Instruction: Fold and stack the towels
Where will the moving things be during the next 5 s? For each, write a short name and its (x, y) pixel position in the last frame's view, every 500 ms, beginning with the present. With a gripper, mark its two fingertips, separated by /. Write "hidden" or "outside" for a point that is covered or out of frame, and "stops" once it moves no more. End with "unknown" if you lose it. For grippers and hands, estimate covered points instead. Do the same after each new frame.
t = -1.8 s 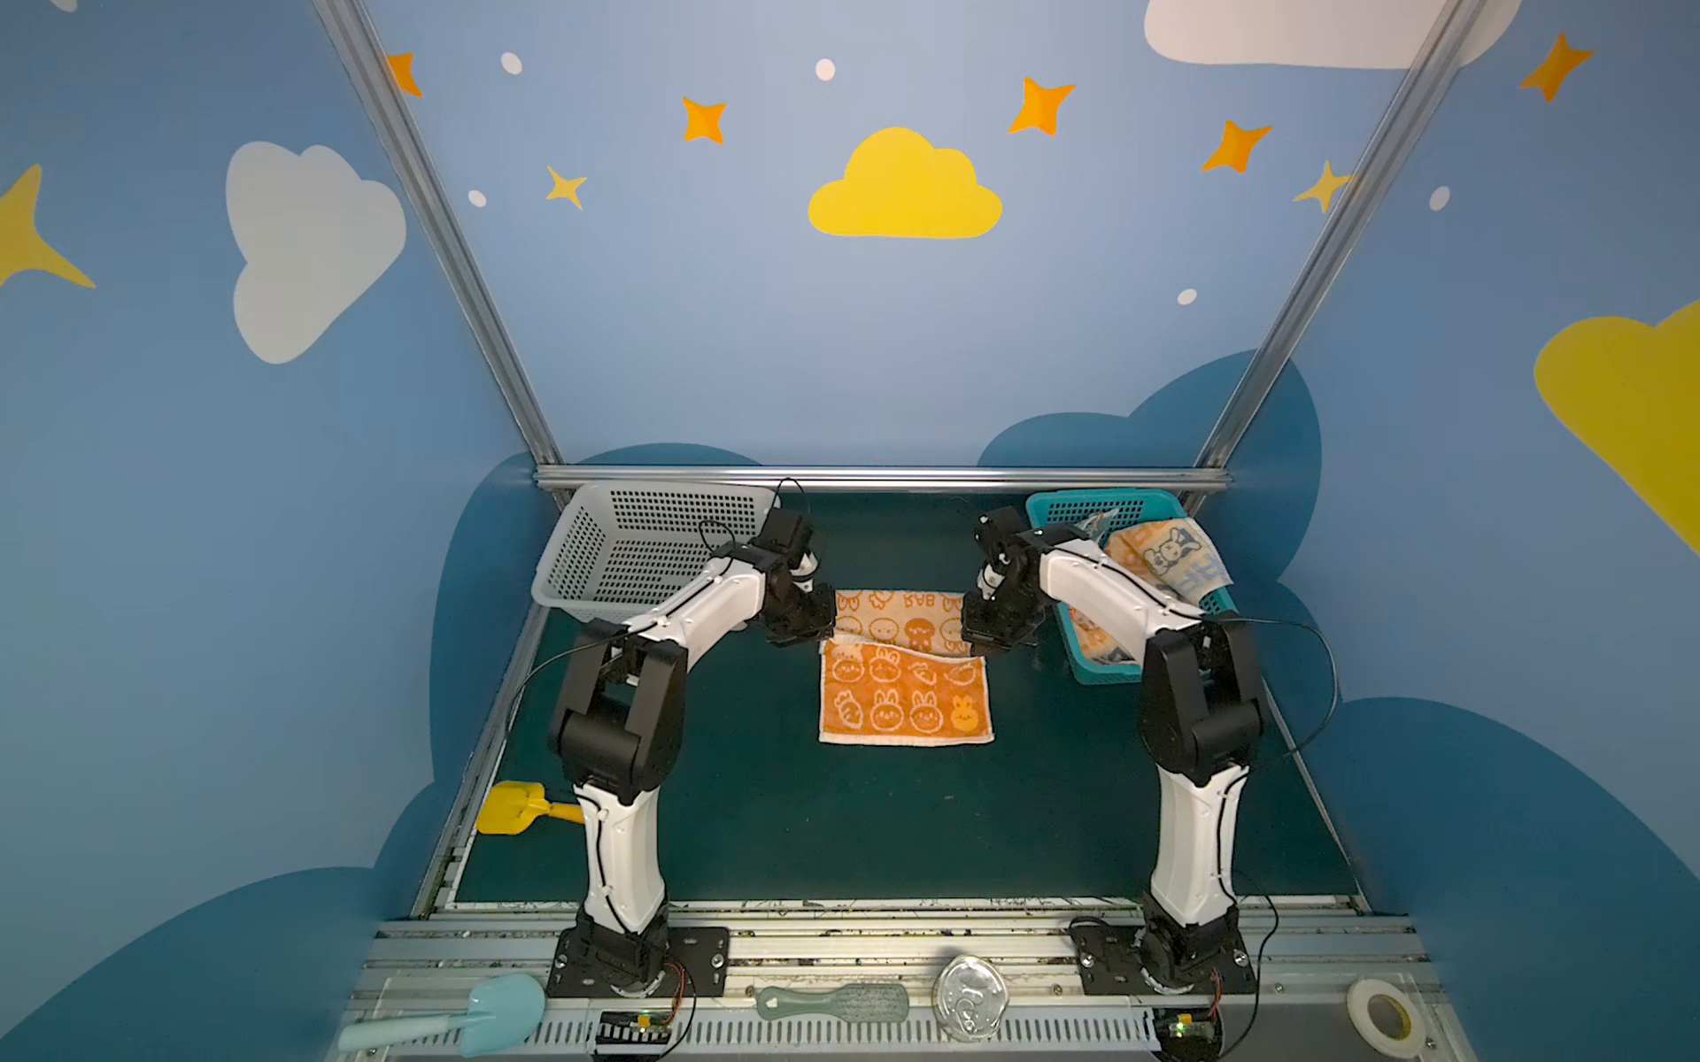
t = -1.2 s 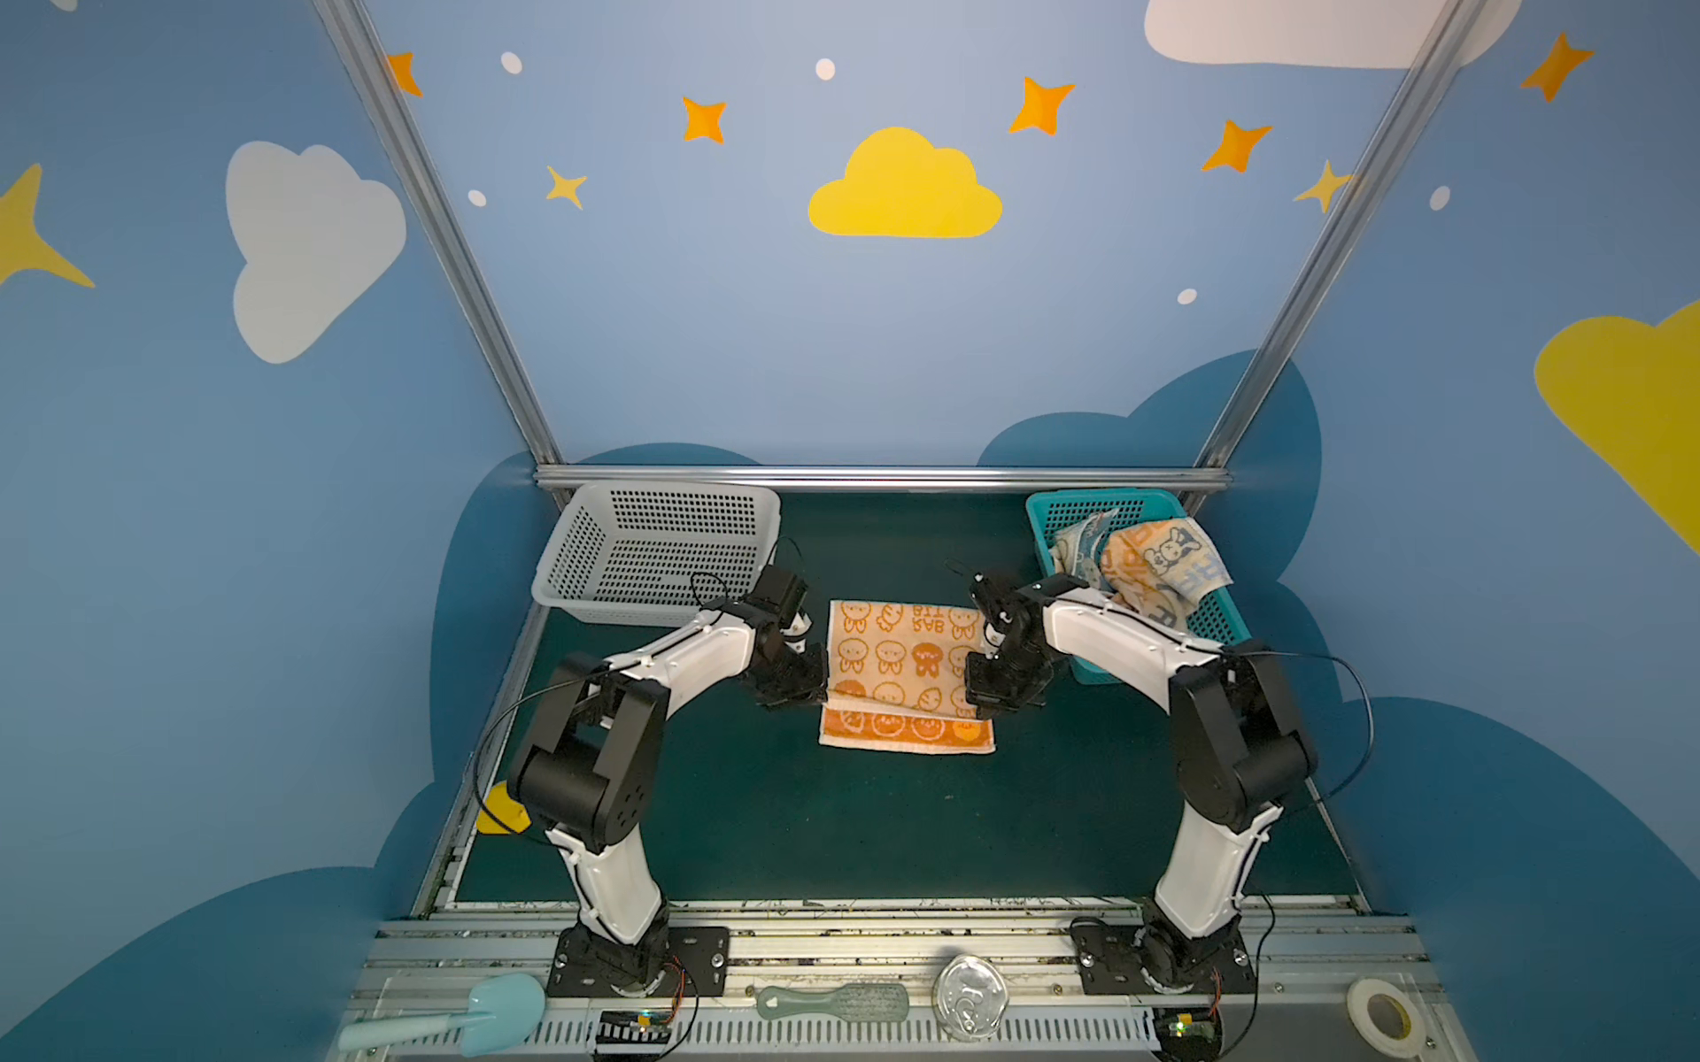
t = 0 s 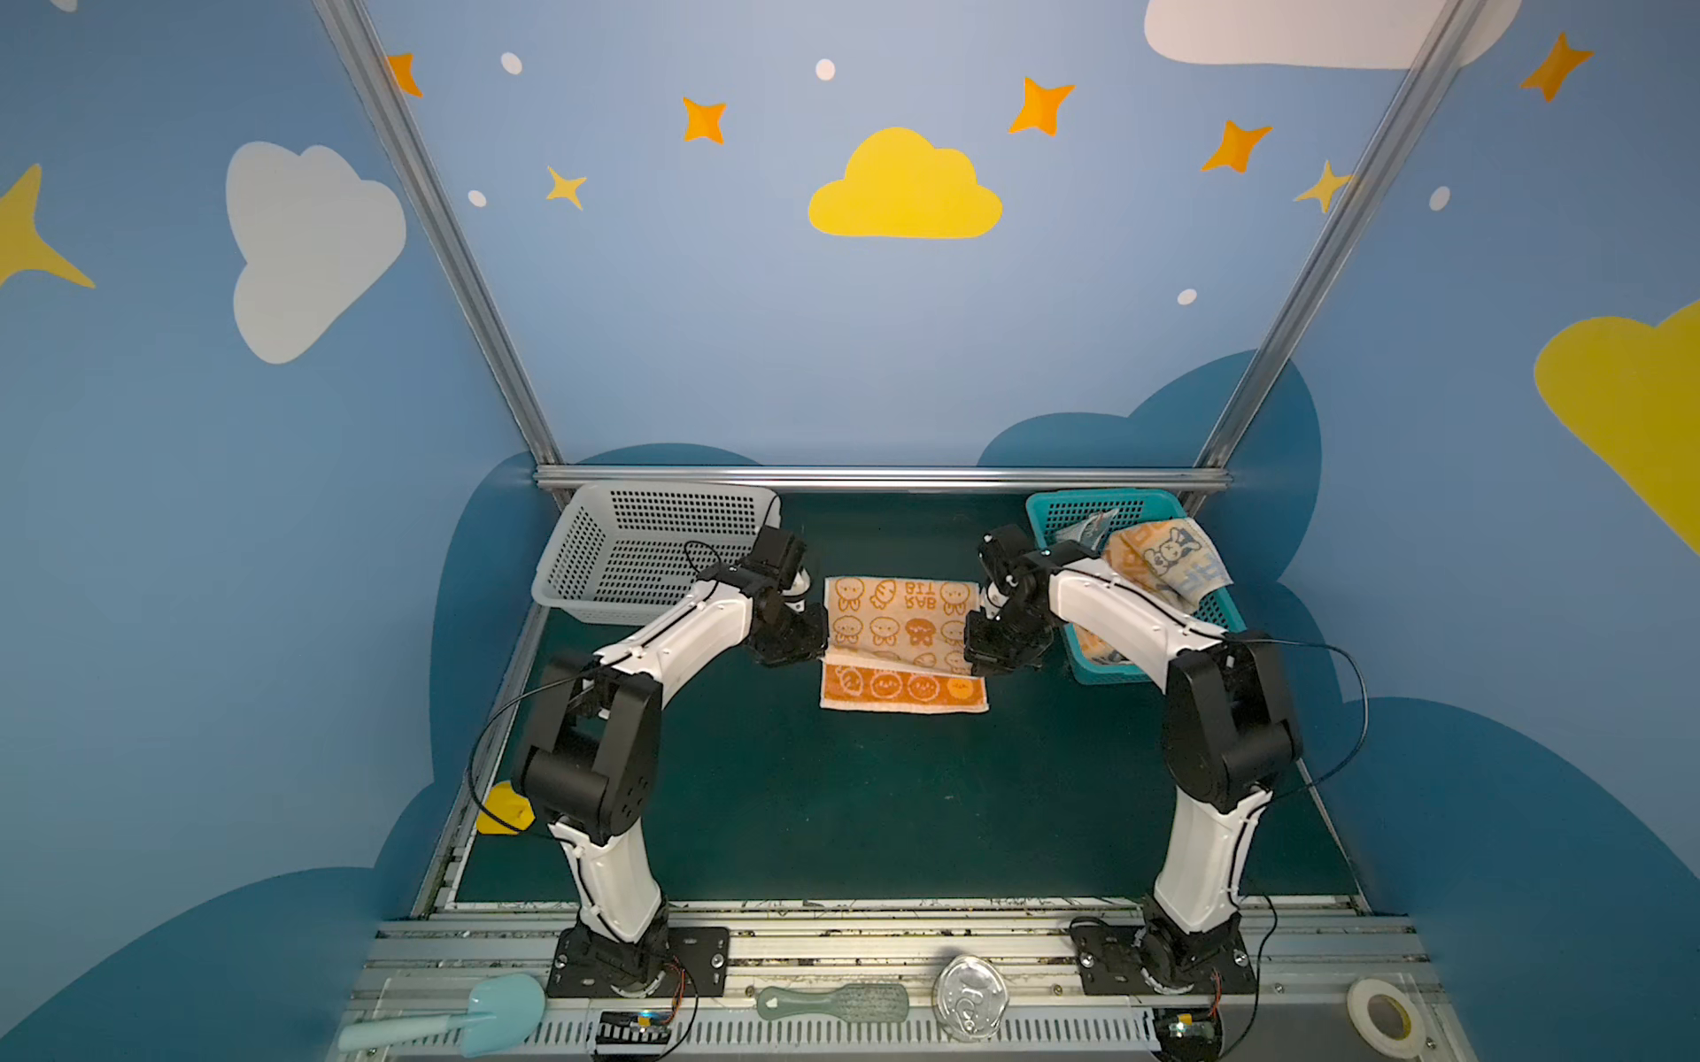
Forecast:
orange bunny-print towel: (900, 645) (902, 646) (903, 648) (903, 648) (908, 650) (911, 659) (914, 668) stops
robot's left gripper: (819, 651)/(819, 651) (819, 690)/(819, 690) (825, 686)/(825, 686) (819, 691)/(834, 688) (819, 635)/(874, 621) (842, 664)/(890, 641) (839, 695)/(888, 673) (826, 688)/(878, 665) (846, 606)/(892, 581) (834, 620)/(879, 595) (831, 617)/(881, 599)
robot's right gripper: (975, 673)/(976, 673) (967, 718)/(968, 718) (969, 703)/(970, 704) (962, 702)/(973, 704) (961, 684)/(1007, 693) (931, 683)/(979, 704) (937, 701)/(986, 722) (941, 696)/(996, 713) (931, 595)/(979, 619) (931, 589)/(974, 614) (951, 589)/(1000, 606)

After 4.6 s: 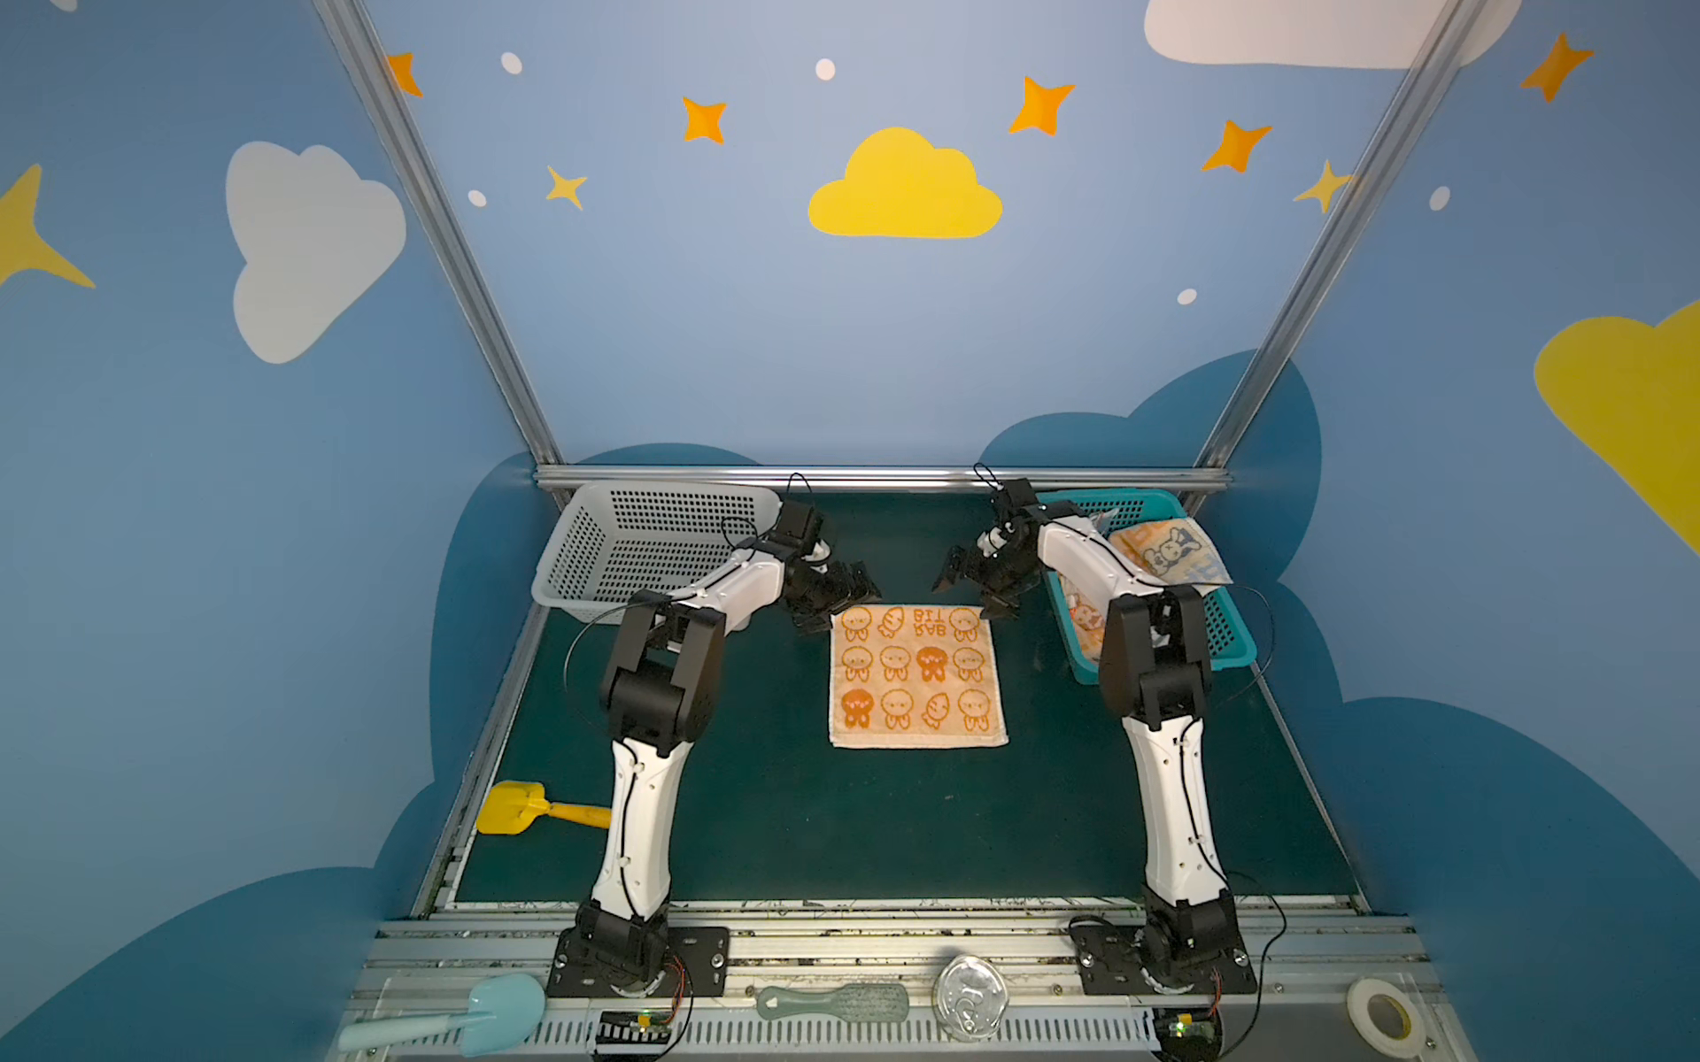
robot's left gripper: (833, 620)/(878, 594) (830, 609)/(880, 593) (824, 605)/(875, 591) (824, 601)/(876, 589) (820, 610)/(866, 603) (825, 610)/(850, 608) (826, 604)/(846, 604) (834, 606)/(838, 606) (836, 606)/(836, 606) (836, 582)/(836, 582) (821, 610)/(821, 610)
robot's right gripper: (934, 589)/(977, 614) (954, 587)/(1004, 602) (967, 608)/(995, 613) (977, 611)/(986, 613) (981, 612)/(981, 612) (982, 613)/(982, 613) (982, 613)/(983, 613) (983, 613)/(983, 613) (981, 612)/(981, 612) (989, 596)/(989, 596) (998, 627)/(998, 627)

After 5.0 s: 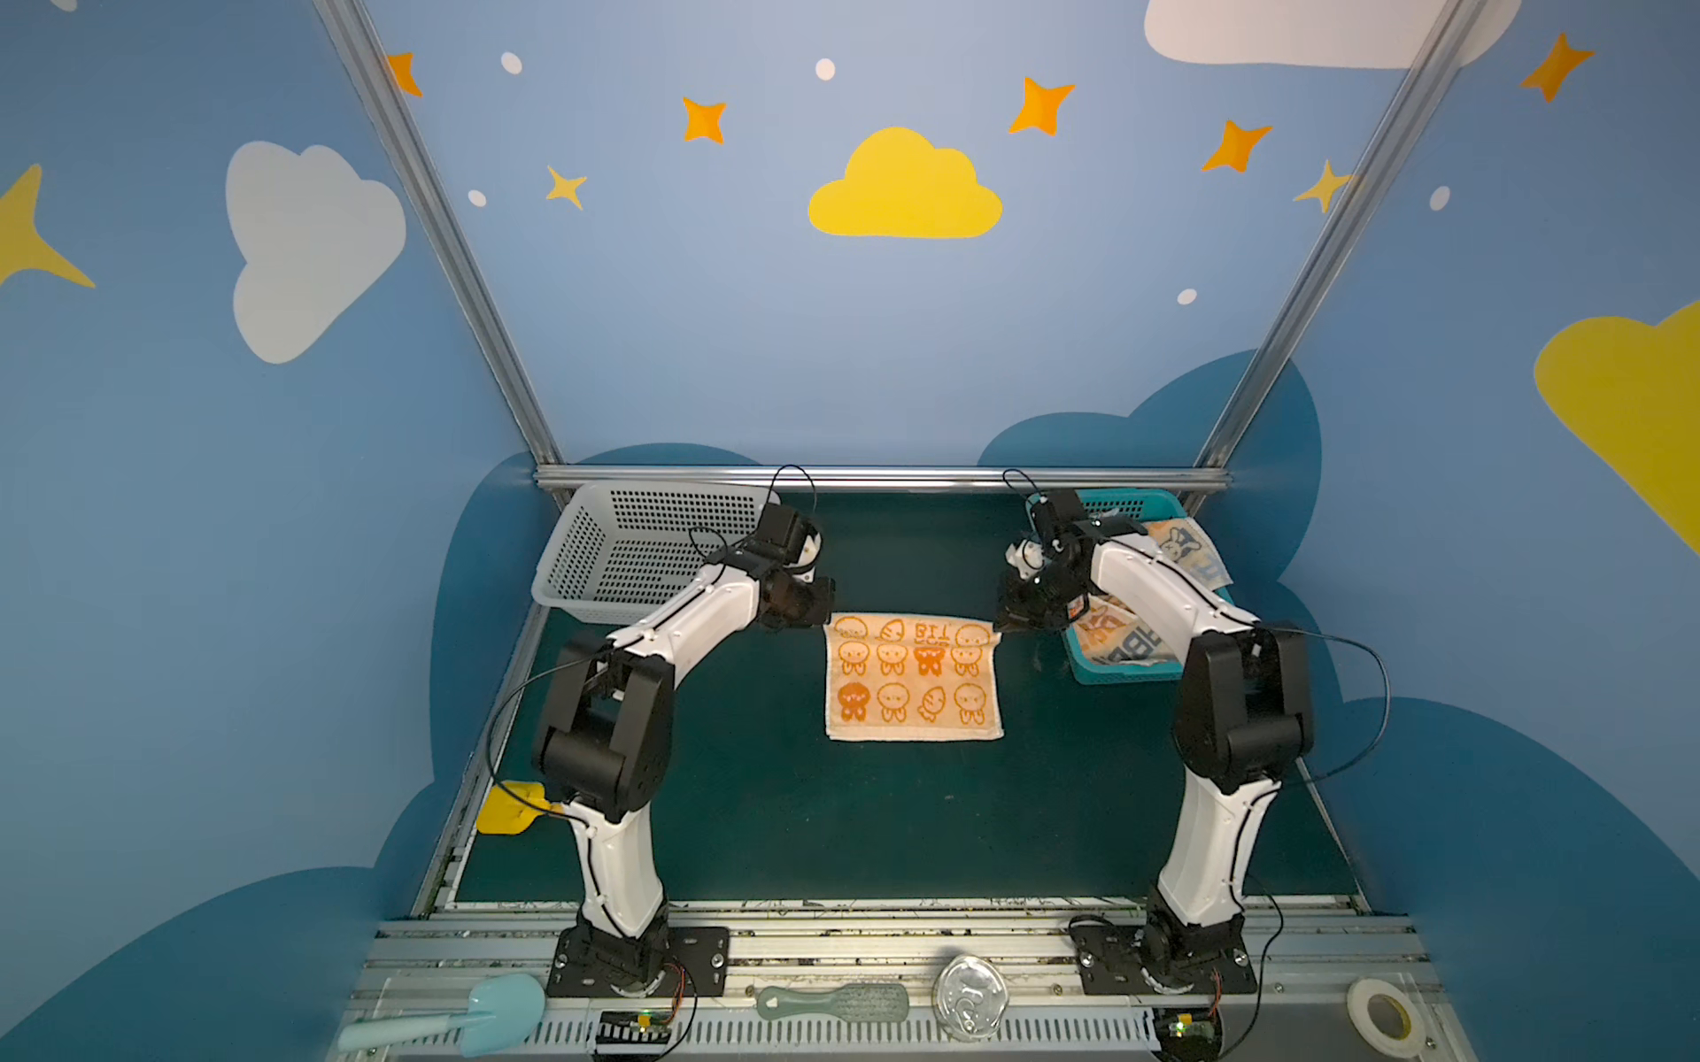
robot's left gripper: (821, 610)/(821, 610) (820, 693)/(820, 693) (827, 642)/(827, 642) (822, 623)/(822, 623) (818, 653)/(818, 653) (819, 665)/(819, 665) (819, 655)/(819, 655) (815, 666)/(834, 663) (826, 640)/(879, 624) (833, 689)/(883, 668) (834, 678)/(886, 661)
robot's right gripper: (998, 627)/(998, 627) (990, 696)/(991, 697) (972, 667)/(972, 667) (978, 643)/(978, 643) (987, 685)/(987, 685) (986, 699)/(986, 699) (984, 694)/(984, 694) (975, 708)/(987, 711) (944, 671)/(989, 689) (926, 694)/(967, 719) (952, 686)/(1000, 707)

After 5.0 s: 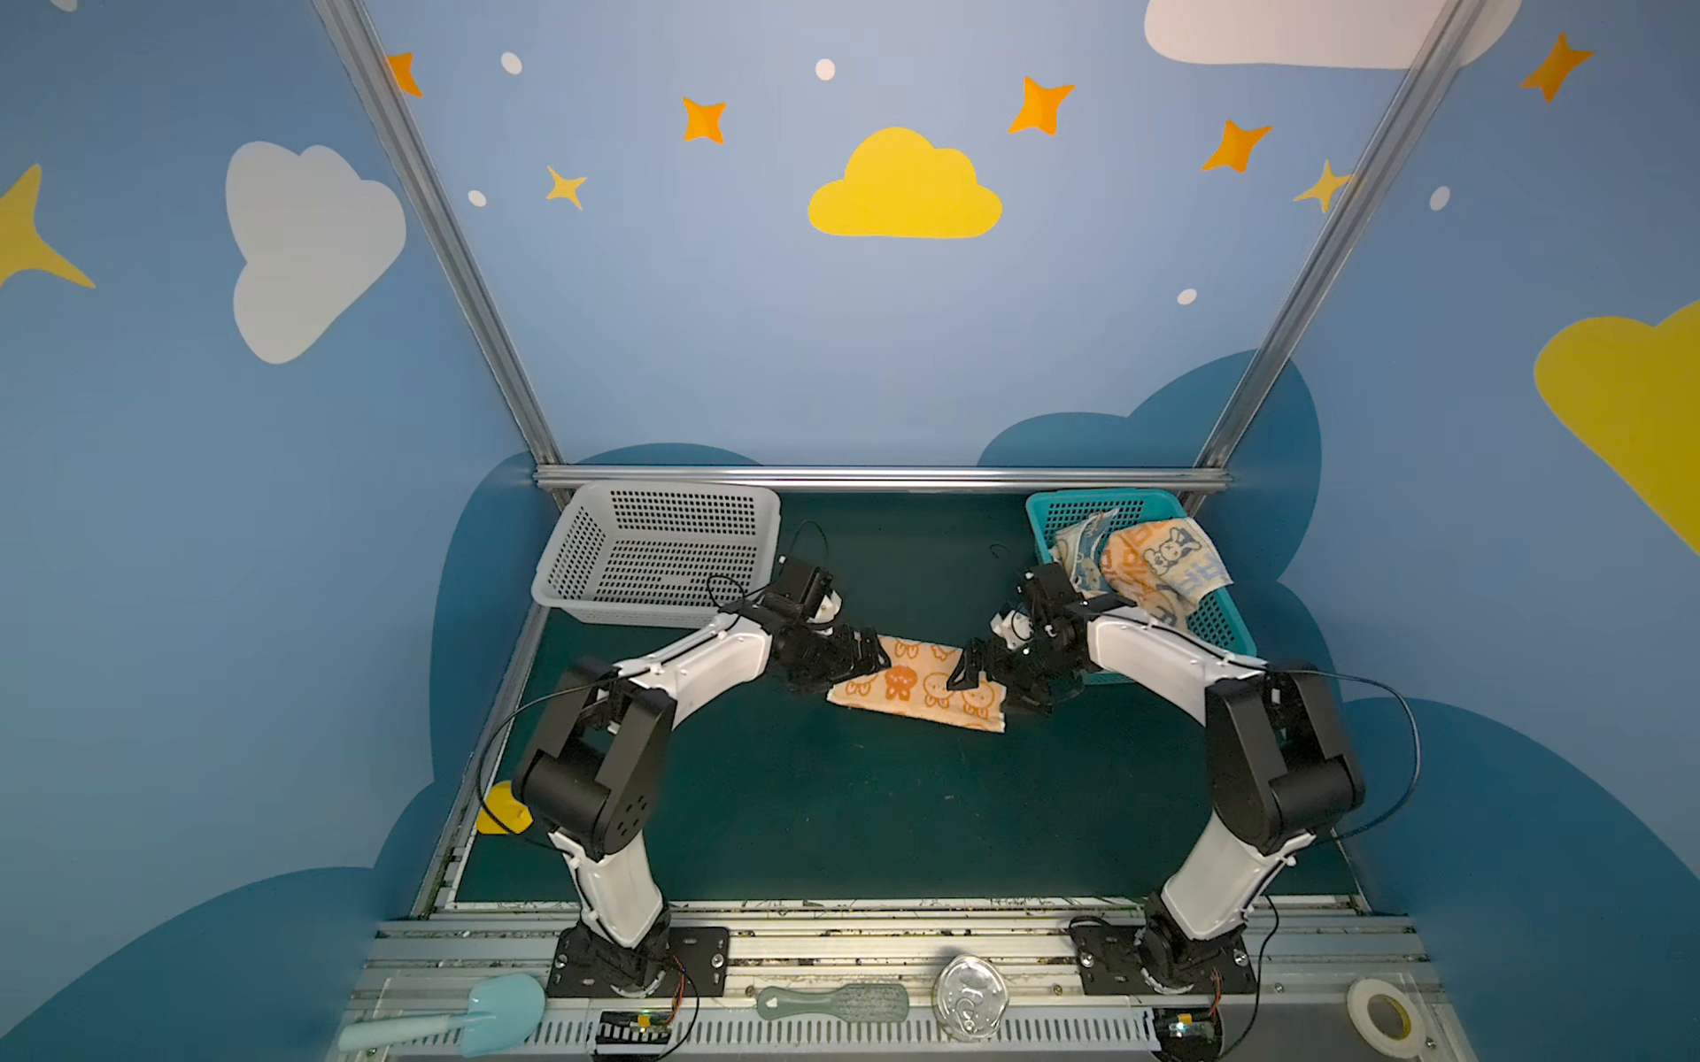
orange bunny-print towel: (919, 682) (919, 682) (919, 682) (917, 680) (912, 670) (862, 613) (777, 545) (744, 527) (720, 536) (700, 556) (685, 571)
robot's left gripper: (834, 678)/(886, 661) (825, 666)/(878, 654) (832, 673)/(876, 668) (847, 676)/(862, 675) (851, 667)/(852, 667) (819, 567)/(820, 567) (725, 508)/(726, 508) (683, 509)/(684, 509) (656, 529)/(657, 529) (645, 552)/(646, 552) (621, 565)/(633, 568)
robot's right gripper: (952, 686)/(1000, 707) (972, 691)/(1024, 709) (953, 690)/(1005, 707) (936, 685)/(988, 702) (932, 684)/(984, 700) (911, 633)/(963, 646) (875, 605)/(927, 614) (846, 577)/(897, 584) (823, 556)/(870, 559) stops

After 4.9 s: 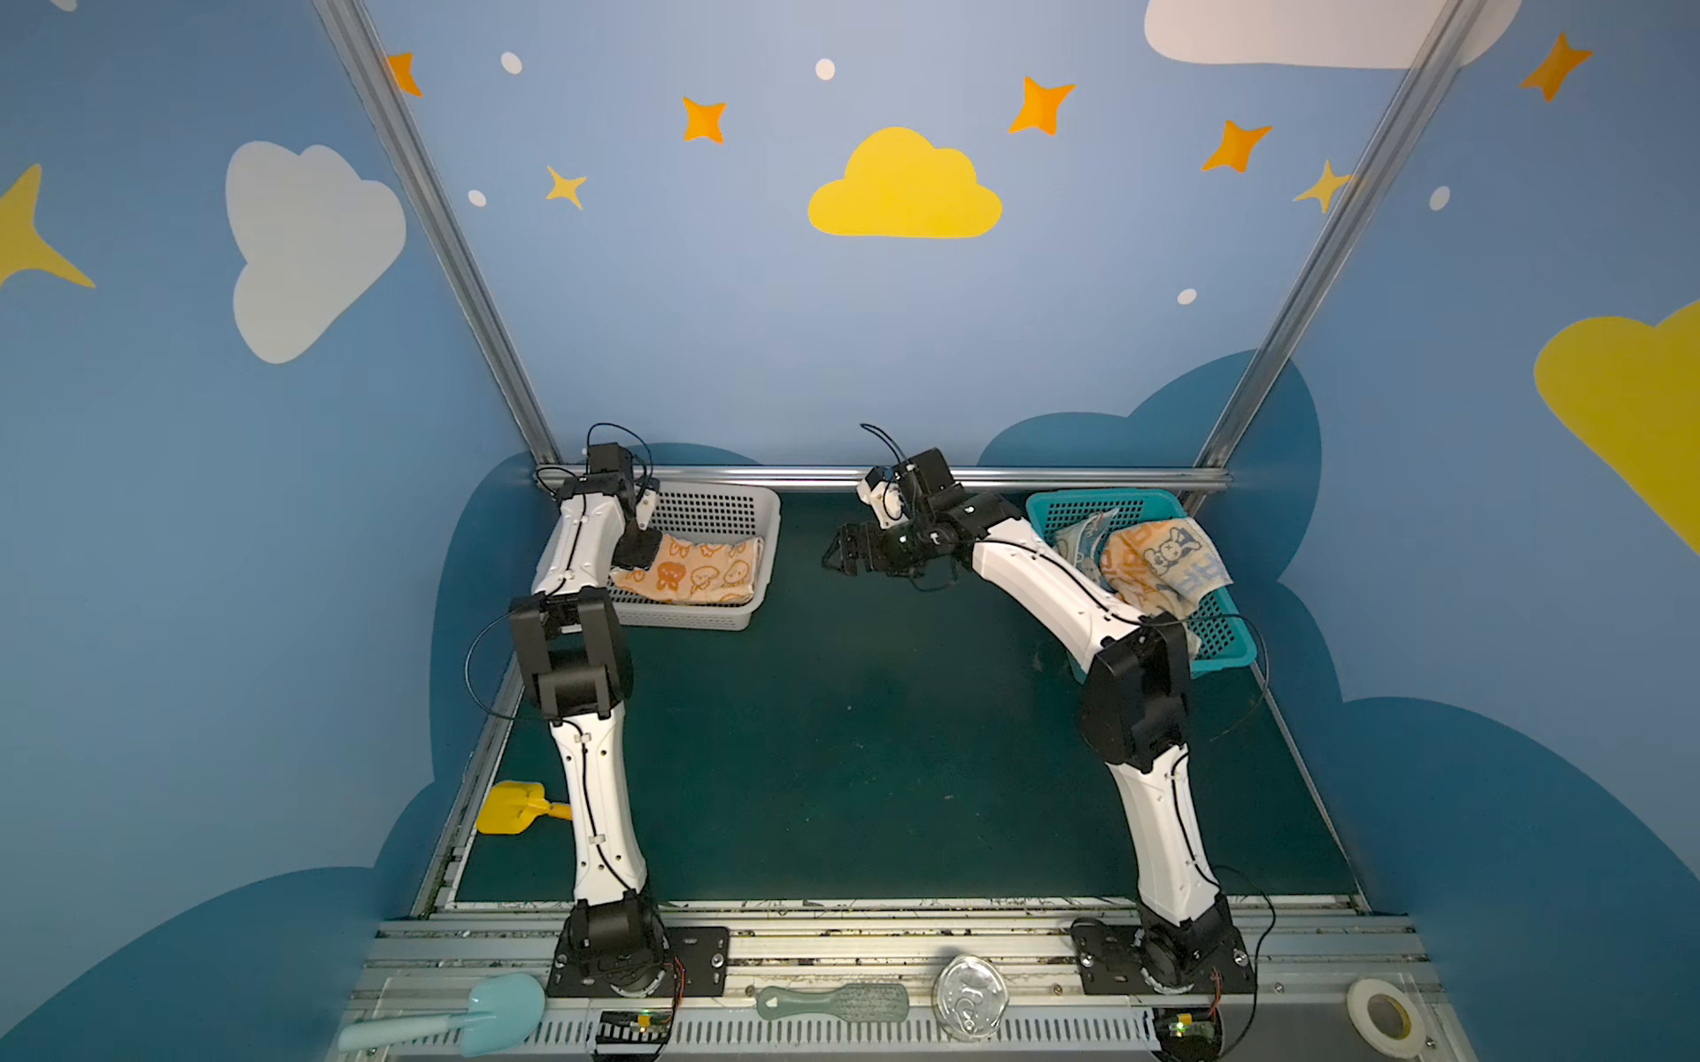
robot's left gripper: (627, 560)/(629, 561) (594, 544)/(650, 558) (645, 472)/(703, 500) (757, 470)/(815, 503) (938, 487)/(987, 532) (1003, 519)/(1048, 568) (1012, 530)/(1055, 582) (1001, 530)/(1043, 581) (996, 536)/(1037, 587) (994, 540)/(1033, 590) (983, 530)/(1024, 581)
robot's right gripper: (822, 563)/(869, 564) (827, 568)/(875, 569) (869, 570)/(921, 575) (1005, 564)/(1063, 582) (1101, 587)/(1153, 623) (1114, 609)/(1157, 645) (1106, 641)/(1121, 653) (1119, 621)/(1119, 621) (1114, 613)/(1146, 636) (1118, 627)/(1118, 627) (1109, 601)/(1109, 601)

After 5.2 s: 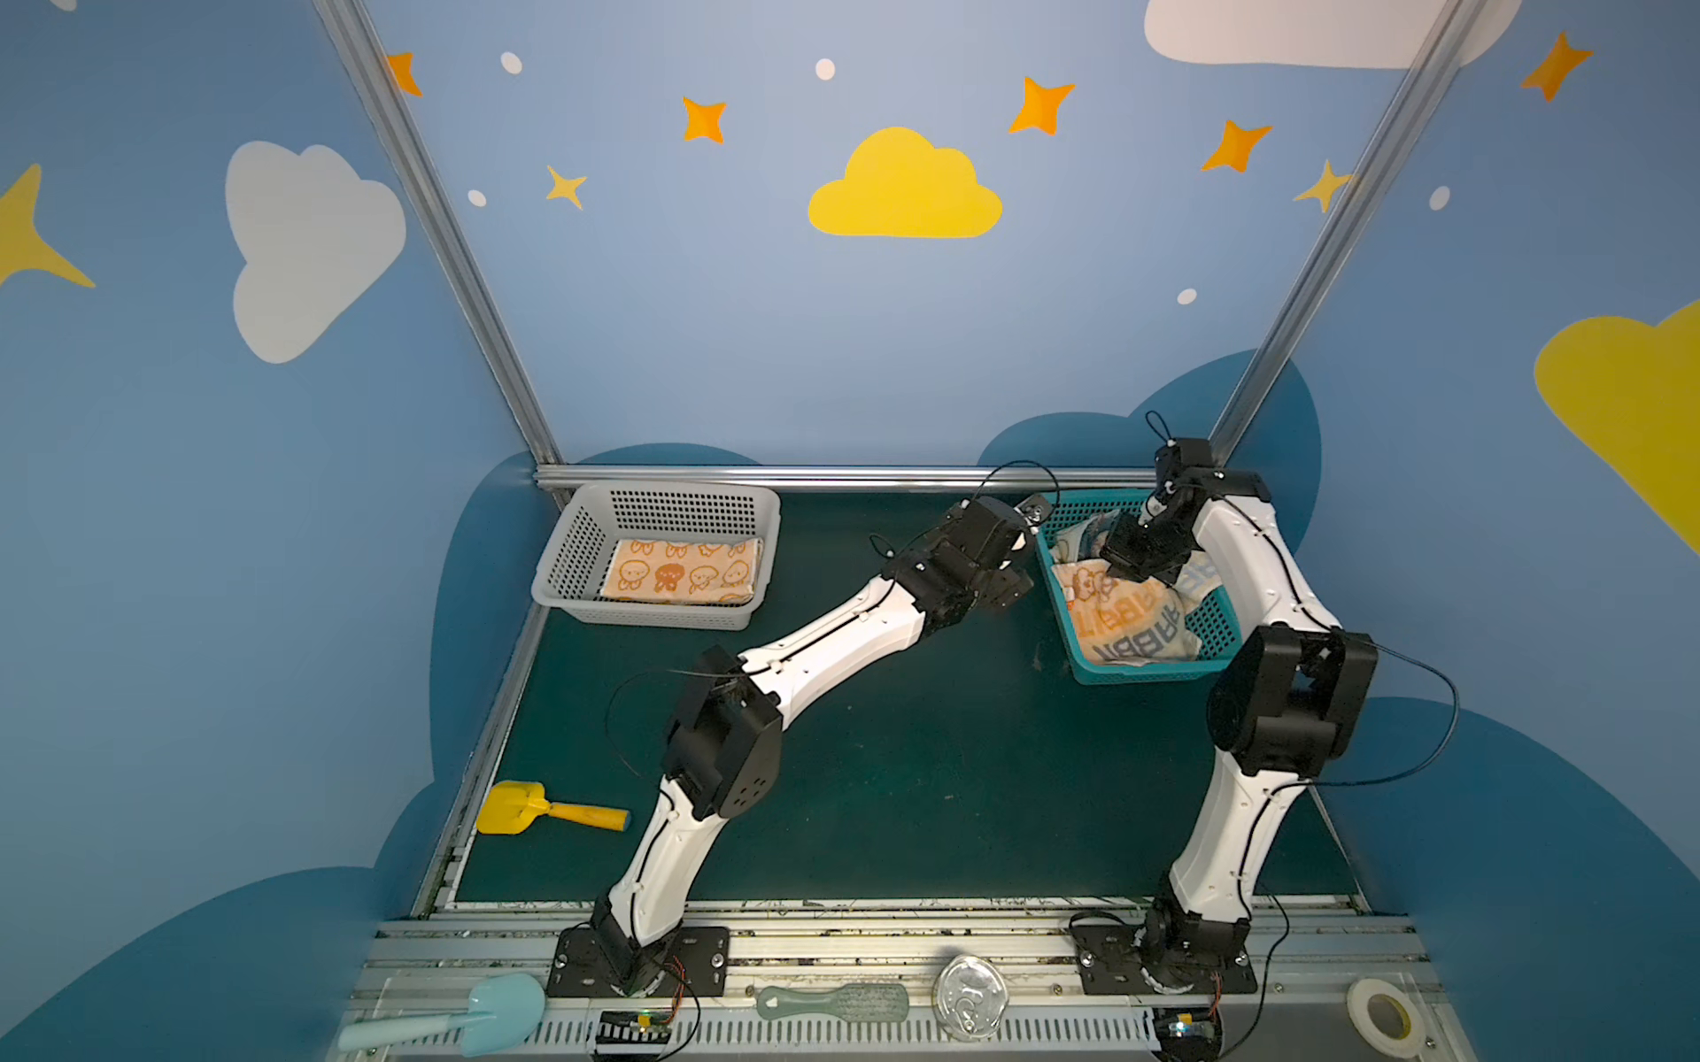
cream towel with RABBIT lettering: (1129, 605) (1077, 570) (932, 574) (915, 641) (919, 645) (919, 645) (919, 645) (920, 644) (921, 640) (916, 642) (903, 650)
robot's left gripper: (961, 515)/(1008, 563) (863, 495)/(927, 518) (782, 546)/(852, 557) (782, 588)/(849, 595) (815, 653)/(875, 652) (835, 675)/(880, 664) (852, 674)/(882, 666) (852, 668)/(873, 663) (857, 655)/(866, 653) (854, 641)/(856, 641) (848, 676)/(849, 676)
robot's right gripper: (1108, 572)/(1109, 572) (1051, 510)/(1052, 510) (959, 479)/(959, 479) (948, 602)/(961, 605) (934, 589)/(981, 601) (928, 596)/(975, 608) (925, 591)/(972, 604) (929, 591)/(975, 604) stops

